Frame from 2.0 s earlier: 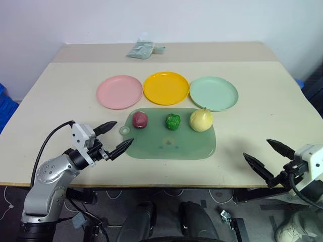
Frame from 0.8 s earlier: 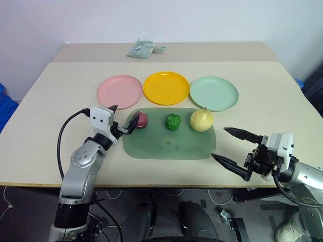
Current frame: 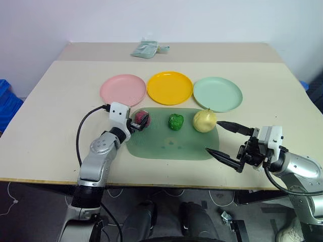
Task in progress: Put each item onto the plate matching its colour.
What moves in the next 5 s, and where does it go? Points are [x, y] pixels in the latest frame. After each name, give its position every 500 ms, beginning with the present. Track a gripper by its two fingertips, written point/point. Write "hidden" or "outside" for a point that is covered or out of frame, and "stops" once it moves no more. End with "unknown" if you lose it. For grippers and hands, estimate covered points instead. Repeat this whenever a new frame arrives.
dark red round fruit: [143, 119] [142, 114] [142, 114] [138, 109] [121, 90] [118, 91] [114, 92] [122, 96] [118, 95] [118, 94] [115, 93]
yellow pear: [204, 121] [204, 121] [204, 121] [204, 121] [204, 121] [204, 121] [203, 121] [204, 121] [200, 120] [202, 109] [198, 108]
left gripper: [129, 108]/[149, 114] [133, 103]/[139, 104] [127, 104]/[147, 109] [129, 107]/[144, 111] [115, 89]/[129, 93] [120, 94]/[134, 102] [125, 98]/[140, 112] [147, 106]/[158, 124] [132, 104]/[140, 125] [121, 118]/[126, 143] [121, 118]/[127, 143]
right gripper: [216, 122]/[205, 148] [219, 116]/[205, 141] [219, 112]/[205, 135] [221, 112]/[206, 135] [221, 112]/[206, 135] [212, 110]/[197, 132] [204, 109]/[188, 130] [204, 109]/[187, 128] [184, 107]/[171, 130] [181, 111]/[166, 127] [176, 114]/[162, 130]

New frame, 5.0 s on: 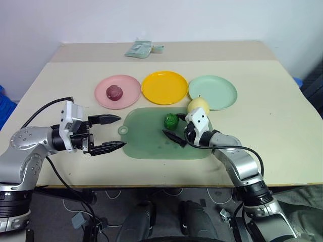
green bell pepper: [171, 122] [167, 123] [167, 123] [166, 122] [166, 118] [179, 100] [213, 83] [217, 89] [220, 95] stops
yellow pear: [198, 108] [198, 108] [198, 108] [198, 108] [197, 108] [197, 108] [194, 108] [194, 108] [194, 108] [192, 108] [189, 105]
left gripper: [121, 118]/[127, 143] [118, 119]/[124, 143] [117, 120]/[124, 144] [117, 120]/[124, 144] [115, 120]/[123, 144] [118, 118]/[127, 141] [125, 116]/[136, 138] [126, 115]/[137, 137] [127, 115]/[139, 136] [127, 118]/[138, 140] [126, 117]/[137, 139]
right gripper: [176, 114]/[162, 130] [170, 116]/[165, 124] [175, 110]/[164, 124] [171, 114]/[159, 127] [170, 113]/[158, 125] [184, 96]/[173, 103] [216, 81]/[205, 86] [211, 89]/[198, 94] [206, 97]/[191, 102] [202, 105]/[187, 111] [198, 105]/[185, 110]

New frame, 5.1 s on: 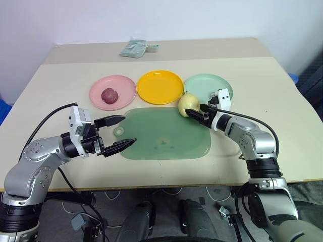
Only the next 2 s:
yellow pear: [189, 105] [178, 78] [166, 87] [175, 87] [175, 88]
left gripper: [126, 117]/[137, 139] [124, 118]/[136, 140] [115, 119]/[131, 139] [112, 112]/[131, 129] [117, 114]/[134, 131]
right gripper: [197, 105]/[185, 110] [187, 79]/[173, 84] [177, 83]/[163, 90] [203, 97]/[189, 110] [232, 126]/[216, 141]

